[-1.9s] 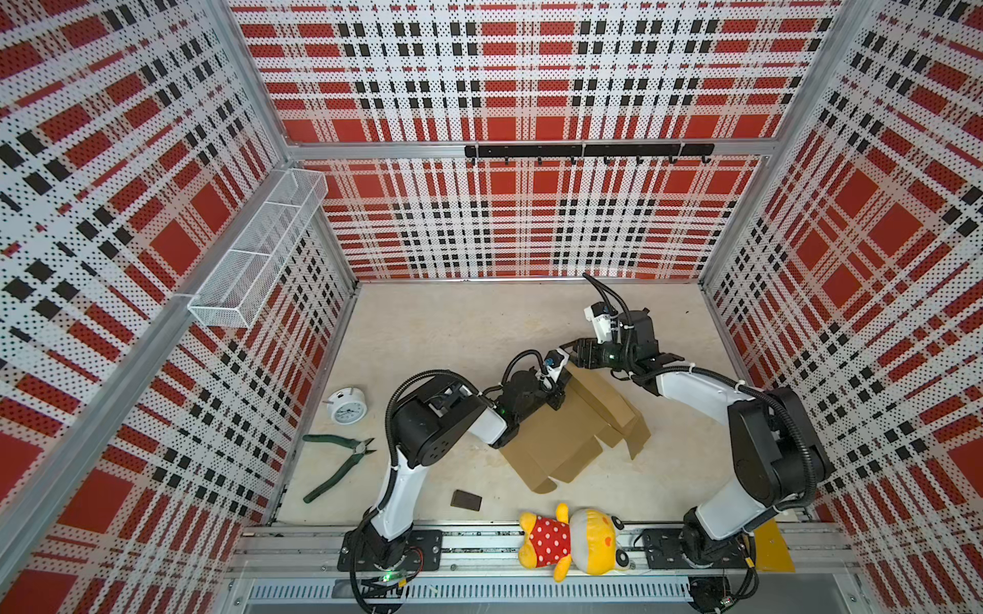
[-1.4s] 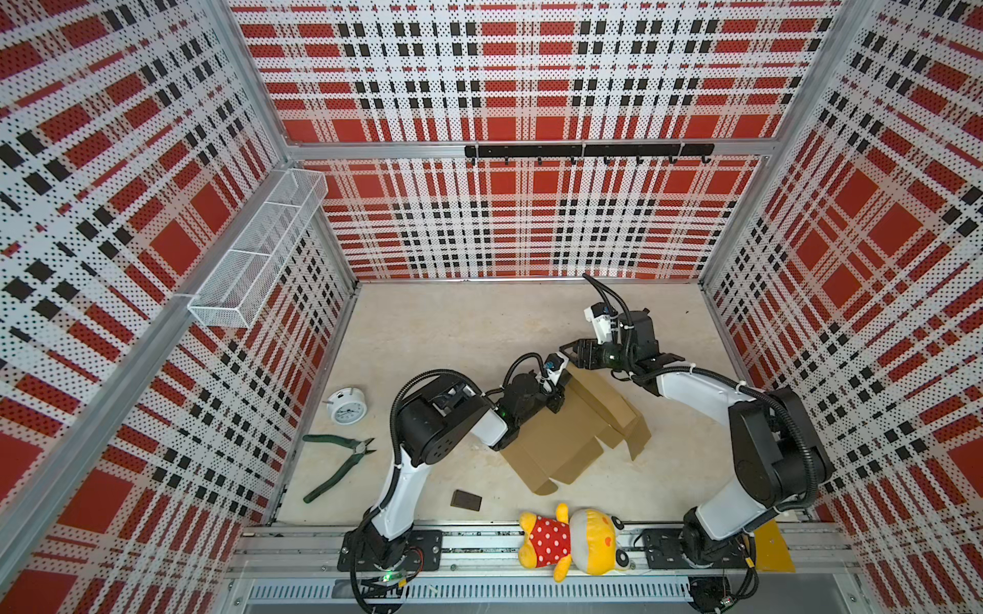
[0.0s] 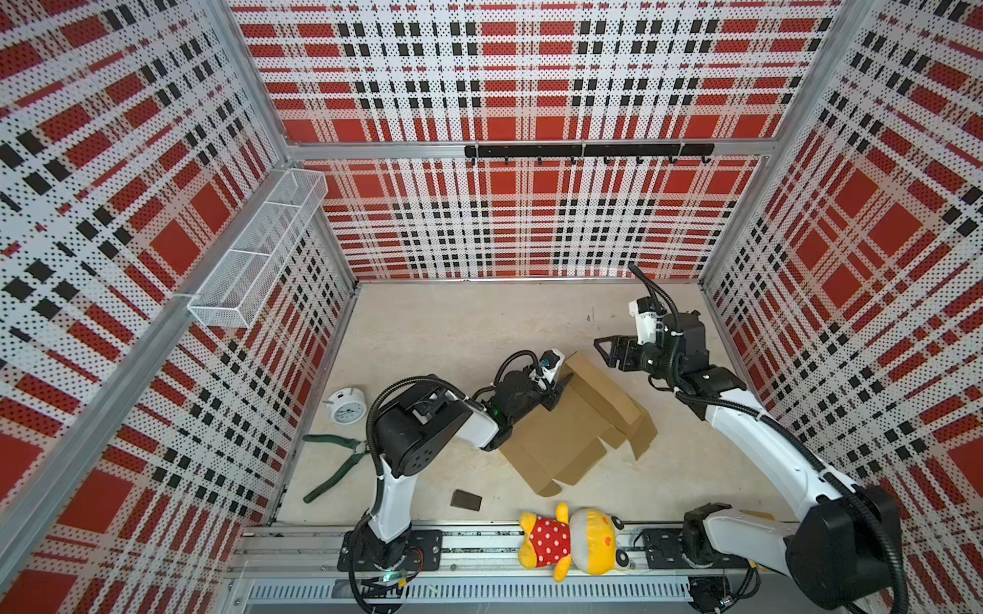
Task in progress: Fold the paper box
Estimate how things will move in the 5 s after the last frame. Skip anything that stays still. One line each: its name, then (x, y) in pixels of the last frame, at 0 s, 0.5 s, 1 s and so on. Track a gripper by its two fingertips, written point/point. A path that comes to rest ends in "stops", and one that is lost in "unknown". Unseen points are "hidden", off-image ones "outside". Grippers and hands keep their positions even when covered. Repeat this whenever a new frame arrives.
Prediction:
brown cardboard box blank: (574, 424) (574, 423) (562, 405) (536, 382) (508, 364) (492, 356) (499, 359) (511, 358) (517, 360) (515, 368) (515, 368)
robot's left gripper: (557, 362)/(572, 374) (565, 366)/(568, 369) (555, 352)/(556, 353) (546, 313)/(547, 314) (545, 299)/(545, 300) (543, 349)/(542, 350) (549, 364)/(548, 365) (563, 370)/(552, 375) (573, 377)/(554, 386) (581, 354)/(562, 370) (504, 320)/(510, 345)
robot's right gripper: (596, 342)/(617, 341) (613, 363)/(637, 363) (615, 366)/(640, 365) (623, 365)/(649, 362) (634, 364)/(663, 362) (643, 371)/(683, 374) (647, 386)/(686, 392) (646, 388)/(685, 394) (643, 389)/(682, 395) (620, 375)/(650, 377) (596, 354)/(619, 358)

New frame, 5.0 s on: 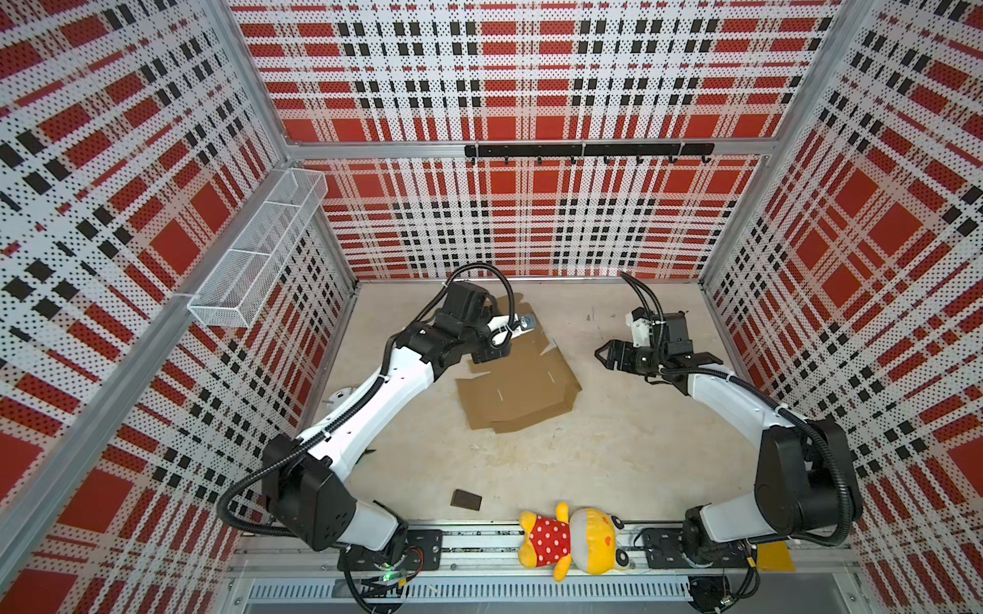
robot's left gripper: (504, 320)/(510, 345) (446, 303)/(469, 304) (459, 324)/(479, 318) (460, 332)/(478, 324) (471, 335)/(475, 332) (478, 325)/(478, 324) (485, 304)/(486, 304) (494, 321)/(494, 321) (489, 325)/(490, 326) stops
robot's right gripper: (596, 354)/(619, 358) (586, 372)/(609, 375) (570, 404)/(592, 407) (565, 410)/(585, 415) (560, 409)/(579, 416) (565, 399)/(582, 408) (596, 385)/(616, 393) (585, 405)/(603, 412) (566, 423)/(583, 429) (546, 436)/(561, 435) (516, 438)/(532, 433)

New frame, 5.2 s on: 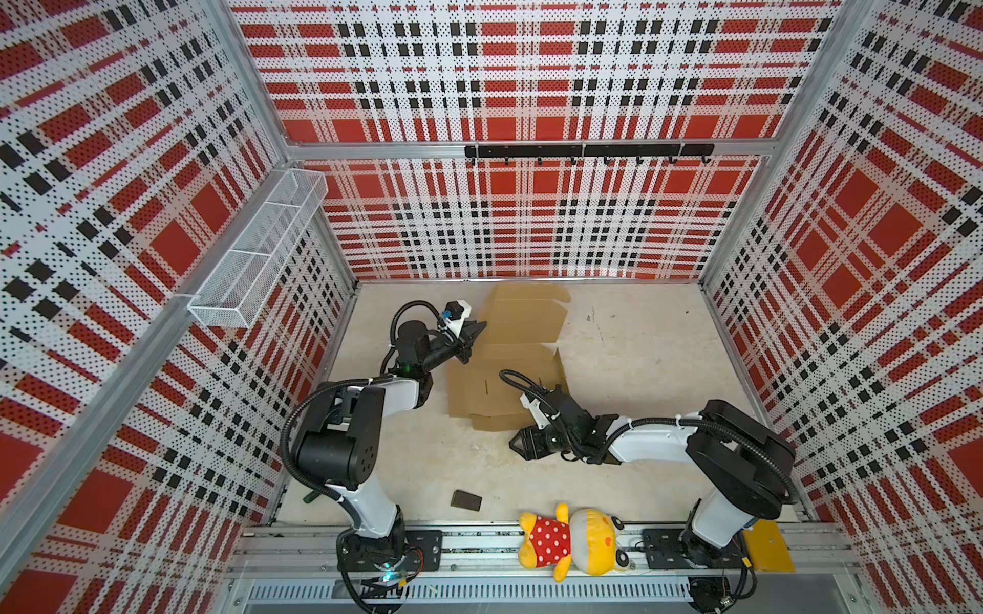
robot's left gripper: (484, 322)/(485, 323) (485, 324)/(486, 324) (486, 324)/(486, 324) (490, 325)/(491, 326) (493, 330)/(493, 331) (495, 331)/(495, 332) (503, 308)/(503, 308) (490, 330)/(490, 331) (491, 346)/(491, 346) stops
robot's right gripper: (511, 444)/(527, 439) (514, 418)/(531, 414) (511, 404)/(528, 400) (515, 406)/(532, 402) (531, 407)/(546, 404) (538, 408)/(553, 404) (537, 402)/(552, 399) (550, 395)/(565, 392) (600, 377)/(617, 379) (565, 370)/(577, 371) (553, 367)/(560, 366)

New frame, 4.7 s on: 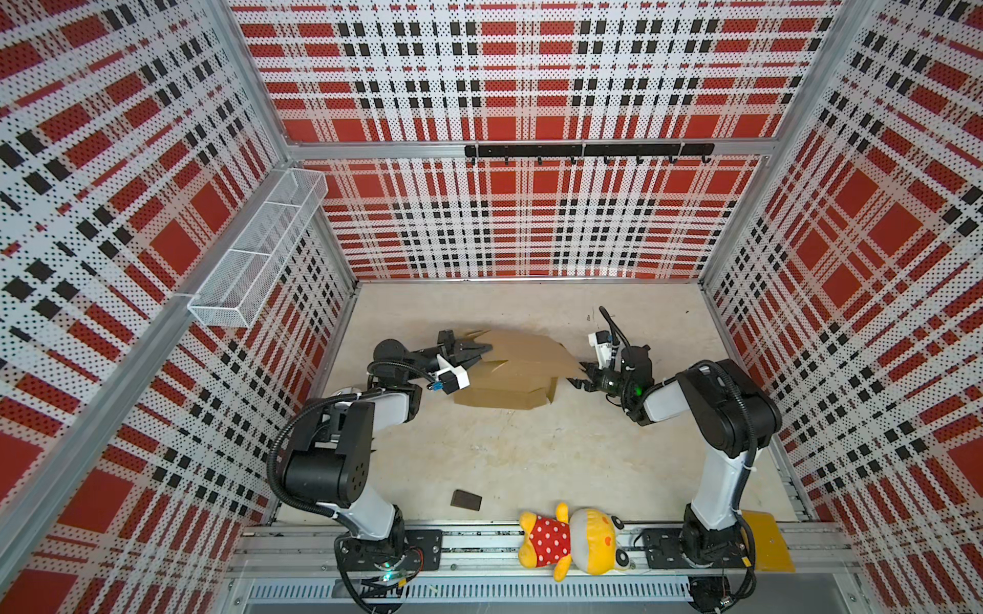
brown cardboard box blank: (511, 365) (503, 365) (499, 366) (497, 366) (495, 366) (491, 367) (486, 368) (493, 324) (499, 300) (507, 299) (517, 316)
robot's left gripper: (491, 349)/(491, 349) (490, 343)/(490, 344) (486, 333)/(486, 334) (485, 332)/(485, 333) (488, 346)/(488, 347) (488, 345)/(488, 346) (487, 338)/(487, 339) (478, 283)/(479, 283) (465, 263)/(465, 263) (464, 282)/(464, 282) (467, 289)/(468, 289)
robot's right gripper: (558, 368)/(567, 367) (550, 368)/(555, 366) (548, 366)/(555, 365) (545, 364)/(551, 363) (537, 368)/(543, 365) (526, 379)/(532, 375) (527, 385)/(533, 382) (571, 376)/(582, 379) (562, 372)/(572, 380) (562, 369)/(575, 381) (557, 370)/(563, 386)

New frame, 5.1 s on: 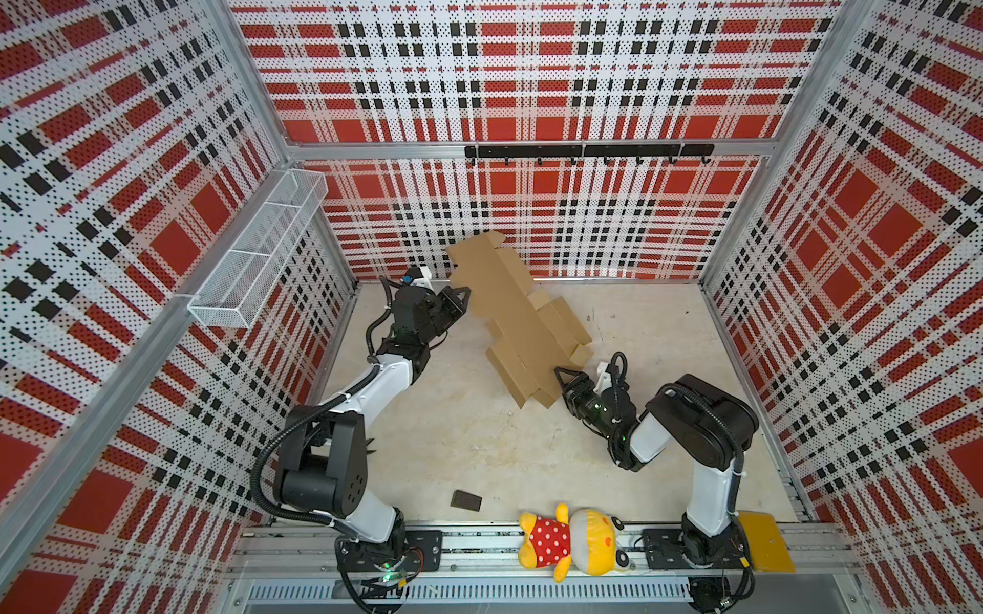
brown cardboard box blank: (519, 319) (533, 333) (544, 351) (548, 358) (548, 358) (549, 357) (551, 356) (571, 356) (579, 367) (562, 384) (566, 391)
robot's left gripper: (468, 290)/(468, 290) (437, 304)/(449, 293) (430, 275)/(448, 276) (482, 299)/(499, 307) (477, 304)/(503, 318) (473, 306)/(500, 321) (462, 300)/(490, 314) (457, 299)/(484, 314) (461, 302)/(487, 319) (473, 317)/(497, 333) (488, 325)/(505, 345)
robot's right gripper: (557, 369)/(561, 382) (580, 360)/(580, 362) (610, 332)/(613, 332) (613, 359)/(626, 358) (620, 367)/(634, 374) (615, 366)/(624, 372) (620, 363)/(621, 363) (632, 334)/(632, 334) (619, 314)/(619, 314) (592, 330)/(592, 330) (592, 320)/(592, 320)

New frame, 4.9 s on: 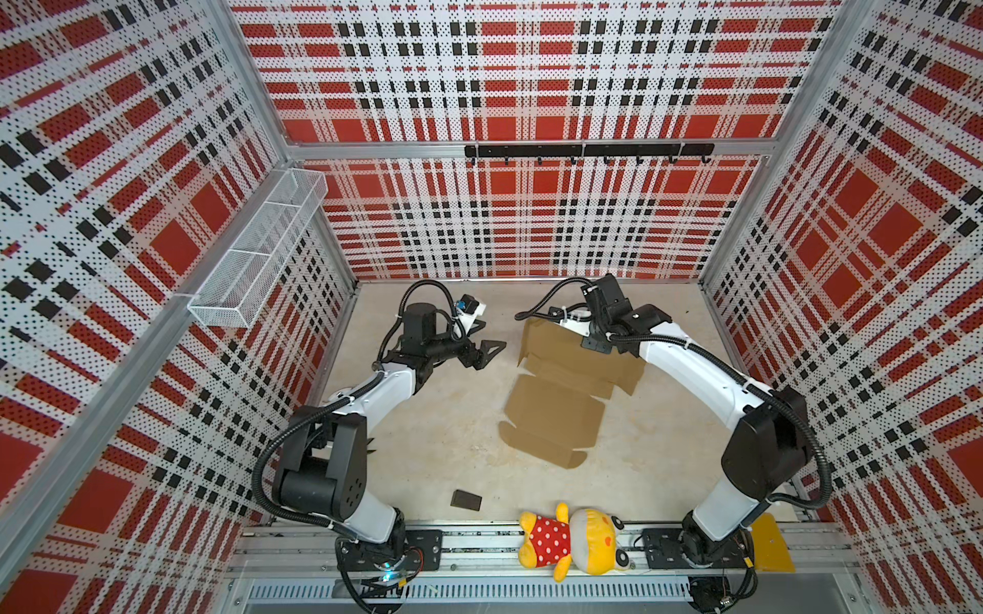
brown cardboard box blank: (565, 390) (568, 393) (567, 393) (564, 392) (566, 393) (571, 395) (575, 397) (579, 400) stops
robot's left gripper: (486, 324)/(504, 344) (495, 327)/(504, 349) (507, 345)/(503, 368) (517, 342)/(512, 362) (519, 344)/(515, 362) (523, 336)/(520, 354) (533, 348)/(532, 363) (532, 353)/(535, 369) (540, 363)/(546, 377) (546, 362)/(555, 375) (552, 357)/(564, 369)
robot's right gripper: (590, 327)/(590, 326) (585, 338)/(585, 338) (582, 344)/(582, 344) (578, 340)/(578, 340) (580, 338)/(580, 338) (581, 340)/(581, 340) (580, 341)/(580, 341) (580, 343)/(580, 343) (581, 349)/(581, 349) (585, 351)/(585, 351) (590, 349)/(590, 349)

